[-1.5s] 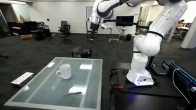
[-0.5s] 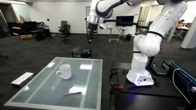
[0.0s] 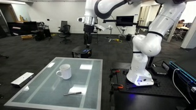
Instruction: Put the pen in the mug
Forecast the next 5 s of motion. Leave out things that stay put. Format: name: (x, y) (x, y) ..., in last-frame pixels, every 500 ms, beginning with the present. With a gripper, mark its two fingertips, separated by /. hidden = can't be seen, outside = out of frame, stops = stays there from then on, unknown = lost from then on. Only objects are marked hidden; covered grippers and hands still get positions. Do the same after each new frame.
gripper: (85, 45)/(87, 48) (80, 51)/(84, 56) (77, 62)/(80, 69) (73, 73)/(75, 80) (71, 81)/(73, 89) (71, 81)/(73, 89) (72, 82)/(75, 90) (70, 84)/(73, 93) (69, 87)/(72, 96) (70, 90)/(71, 96) (71, 92)/(71, 95)

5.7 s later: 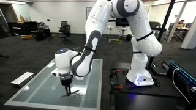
grey pen: (70, 94) (64, 88) (61, 80) (59, 75) (58, 72) (57, 66) (58, 64) hidden hidden (60, 58) (60, 59)
gripper: (69, 94)/(69, 95) (63, 88)/(63, 89) (58, 80)/(58, 81) (58, 76)/(58, 77) (57, 72)/(57, 74) (56, 65)/(56, 66) (59, 62)/(59, 63) (58, 59)/(57, 60) (57, 56)/(56, 57) (60, 57)/(59, 57) (59, 56)/(58, 57)

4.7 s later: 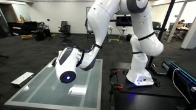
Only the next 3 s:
grey pen: (60, 59) (61, 60) (63, 61) (65, 63) hidden hidden hidden
gripper: (60, 57)/(59, 58) (60, 57)/(59, 57) (62, 59)/(61, 60) (64, 61)/(61, 62) (67, 60)/(59, 64) (68, 60)/(58, 64) (66, 55)/(55, 59)

